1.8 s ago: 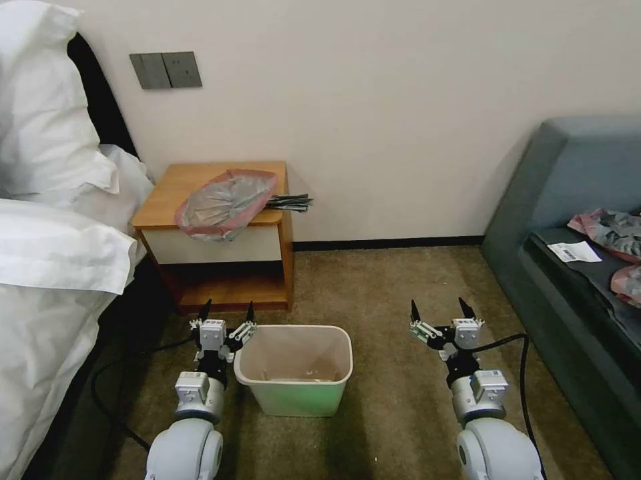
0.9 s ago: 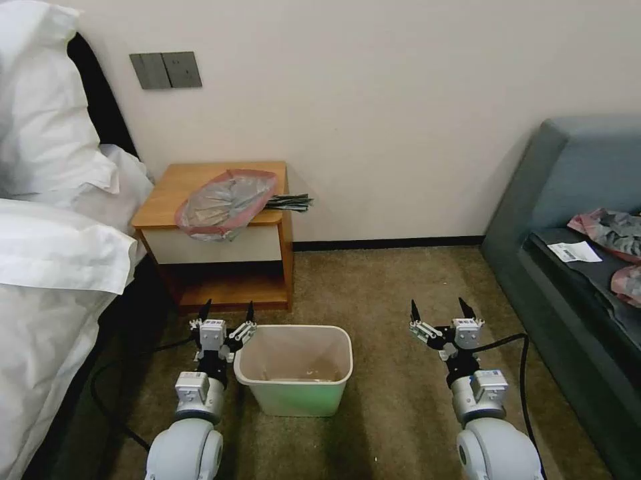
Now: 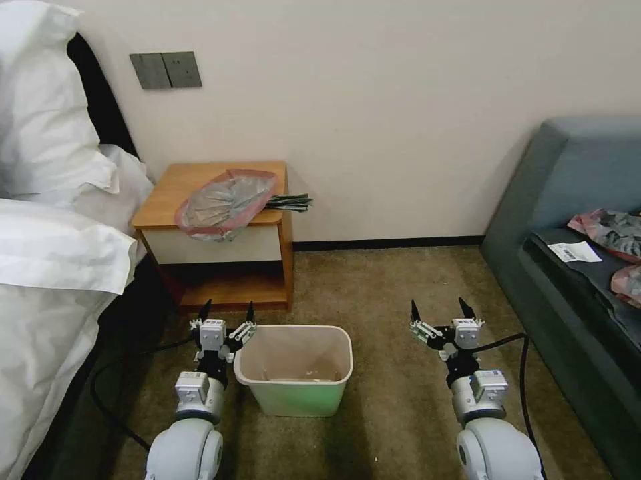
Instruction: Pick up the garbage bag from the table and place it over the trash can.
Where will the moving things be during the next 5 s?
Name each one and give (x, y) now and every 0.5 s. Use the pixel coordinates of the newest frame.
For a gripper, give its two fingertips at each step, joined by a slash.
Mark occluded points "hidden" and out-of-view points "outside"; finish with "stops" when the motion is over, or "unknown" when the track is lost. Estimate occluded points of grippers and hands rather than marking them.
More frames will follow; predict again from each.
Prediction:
robot's left gripper: (211, 301)/(252, 302) (211, 301)/(252, 302) (168, 280)/(218, 276) (174, 291)/(223, 287) (173, 294)/(223, 289) (174, 299)/(224, 294) (176, 302)/(224, 298) (175, 305)/(223, 300) (173, 307)/(221, 302) stops
robot's right gripper: (460, 301)/(414, 302) (460, 301)/(414, 302) (473, 298)/(421, 301) (472, 273)/(419, 278) (423, 230)/(378, 255) (341, 199)/(319, 234) (313, 180)/(301, 215) (301, 180)/(292, 214) (294, 183)/(287, 211) (294, 193)/(292, 202) (293, 196)/(293, 196)

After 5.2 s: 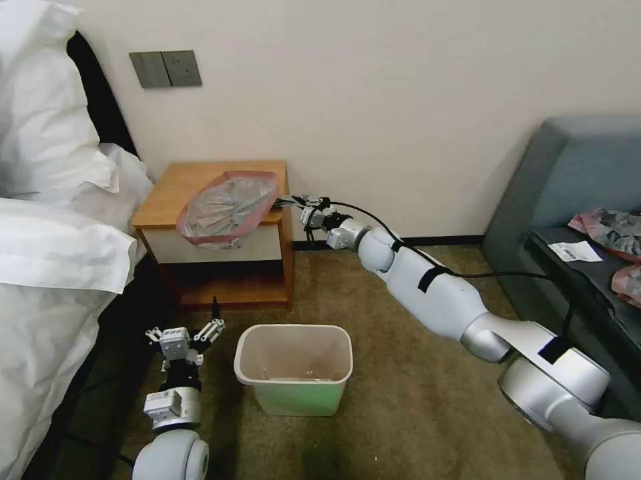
gray garbage bag with pink rim: (234, 208) (241, 220) (237, 264) (244, 343) (243, 365) (243, 368) (246, 372) (249, 374) (256, 368) (271, 354) (278, 349)
robot's left gripper: (164, 304)/(213, 297) (148, 292)/(198, 282) (122, 288)/(175, 273) (119, 288)/(171, 273) (126, 292)/(178, 277) (129, 293)/(181, 278) (133, 289)/(185, 276) (136, 287)/(187, 274) (136, 287)/(188, 274) (138, 284)/(191, 272) (143, 271)/(193, 255)
robot's right gripper: (294, 196)/(294, 196) (302, 203)/(302, 203) (301, 252)/(301, 252) (305, 306)/(305, 306) (312, 334)/(312, 334) (315, 333)/(310, 342) (329, 327)/(312, 360) (342, 320)/(321, 360) (354, 319)/(334, 359) (374, 308)/(351, 347) (380, 303)/(353, 340)

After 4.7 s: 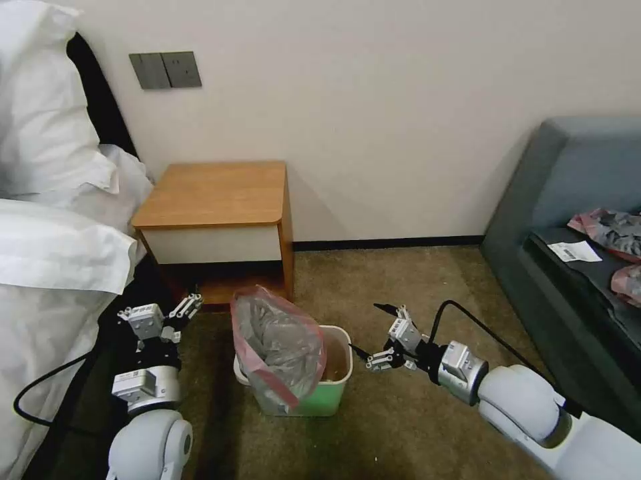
gray garbage bag with pink rim: (277, 349) (278, 349) (278, 349) (276, 348) (270, 345) (264, 345) (263, 347) stops
robot's left gripper: (137, 283)/(190, 272) (187, 270)/(230, 254) (251, 303)/(285, 290) (244, 323)/(279, 310) (232, 340)/(268, 329) (220, 350)/(258, 339) (219, 351)/(249, 340) (220, 356)/(253, 343) (219, 358)/(252, 345) (227, 361)/(259, 350) (222, 360)/(254, 349)
robot's right gripper: (376, 306)/(351, 344) (377, 304)/(349, 339) (368, 307)/(339, 342) (364, 307)/(335, 342) (364, 305)/(335, 340) (363, 304)/(333, 340) (365, 305)/(336, 340) (367, 306)/(338, 341) stops

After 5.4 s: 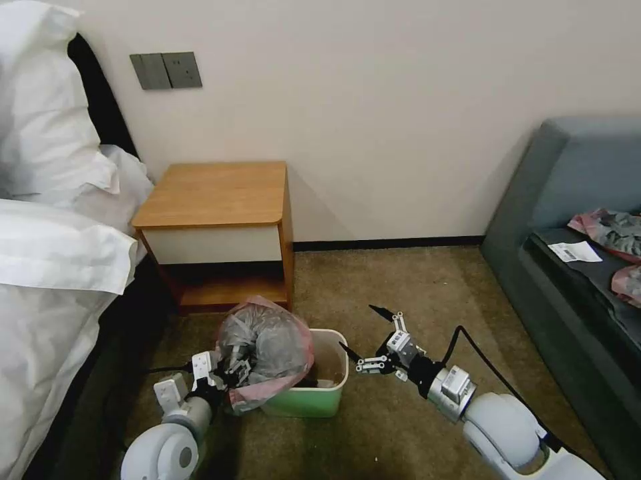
gray garbage bag with pink rim: (264, 353) (263, 353) (255, 348) (239, 313) (239, 312) (246, 312) (248, 314) (249, 316) (250, 318) (251, 321) (259, 314)
light green trash can: (290, 371) (286, 367) (279, 358) (266, 313) (266, 313) (274, 314) (277, 316) (278, 317) (278, 318) (277, 324) (274, 323)
robot's left gripper: (227, 361)/(251, 353) (238, 357)/(243, 356) (229, 347)/(232, 346) (211, 309)/(215, 308) (208, 303)/(212, 302) (215, 301)/(220, 301) (218, 303)/(223, 302) (220, 304)/(224, 304) (219, 305)/(223, 305) (219, 310)/(224, 310) (215, 312)/(219, 312)
robot's right gripper: (372, 307)/(342, 343) (373, 306)/(343, 342) (372, 298)/(340, 333) (352, 272)/(309, 305) (315, 298)/(275, 325) (319, 300)/(283, 315) (307, 296)/(274, 308) (295, 299)/(276, 306) (285, 303)/(284, 303) (291, 297)/(291, 297) (314, 283)/(314, 283)

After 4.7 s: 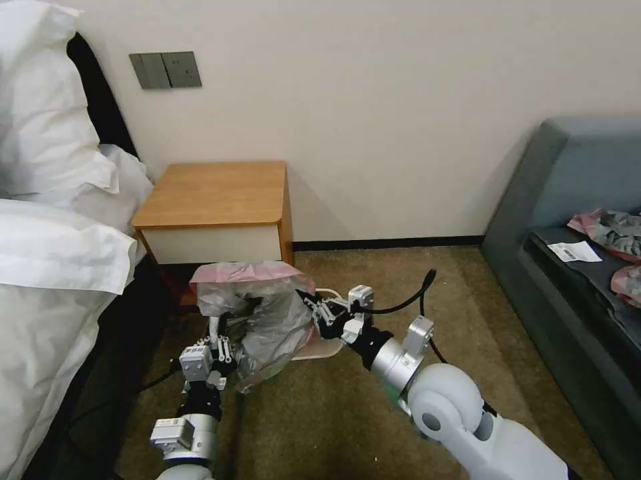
gray garbage bag with pink rim: (252, 320) (263, 310) (261, 308) (258, 308) (252, 305) (258, 310) (264, 314) (269, 318) (273, 315) (277, 312) (279, 309)
light green trash can: (277, 325) (272, 322) (262, 315) (257, 310) (255, 307) (262, 312) (268, 316) (274, 320) (274, 318) (274, 316) (272, 311)
robot's left gripper: (219, 312)/(224, 311) (213, 310)/(218, 310) (204, 307)/(209, 306) (197, 302)/(201, 301) (195, 300)/(199, 300) (203, 302)/(208, 301) (210, 304)/(215, 304) (214, 307)/(218, 307) (212, 304)/(216, 304) (216, 300)/(220, 300) (210, 292)/(215, 291)
robot's right gripper: (299, 288)/(299, 288) (322, 282)/(322, 282) (332, 284)/(332, 285) (340, 287)/(331, 292) (352, 282)/(327, 296) (339, 261)/(308, 296) (335, 268)/(310, 297) (330, 273)/(315, 291) (327, 282)/(327, 282) (335, 273)/(335, 273) (353, 266)/(353, 266)

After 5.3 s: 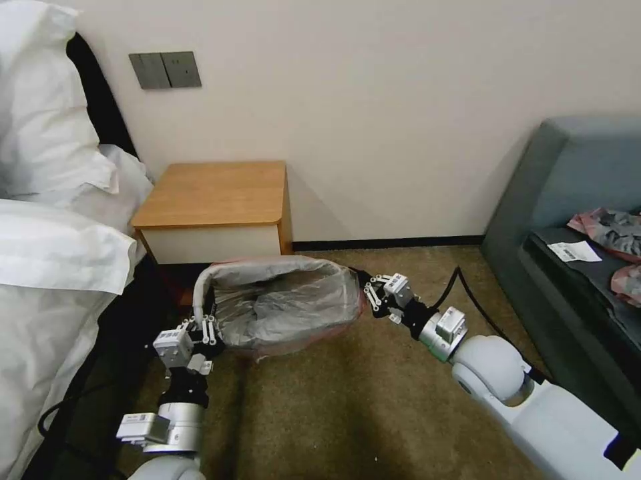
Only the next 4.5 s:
gray garbage bag with pink rim: (277, 305) (261, 298) (250, 296) (247, 284) (246, 276) (247, 275) (247, 275) (248, 273) (254, 272) (262, 274)
light green trash can: (269, 305) (258, 297) (248, 295) (243, 283) (240, 276) (240, 275) (241, 275) (242, 273) (248, 270) (256, 273)
robot's left gripper: (205, 288)/(209, 287) (194, 290)/(197, 289) (183, 293)/(187, 292) (182, 288)/(185, 286) (179, 283)/(182, 281) (180, 284)/(183, 282) (180, 284)/(183, 282) (182, 283)/(185, 281) (191, 285)/(194, 283) (201, 288)/(203, 286)
robot's right gripper: (350, 270)/(349, 270) (348, 268)/(335, 281) (368, 257)/(333, 285) (361, 278)/(330, 274) (342, 268)/(325, 250) (331, 264)/(317, 249) (324, 254)/(320, 250) (322, 253)/(322, 253) (332, 256)/(332, 256) (349, 265)/(349, 265)

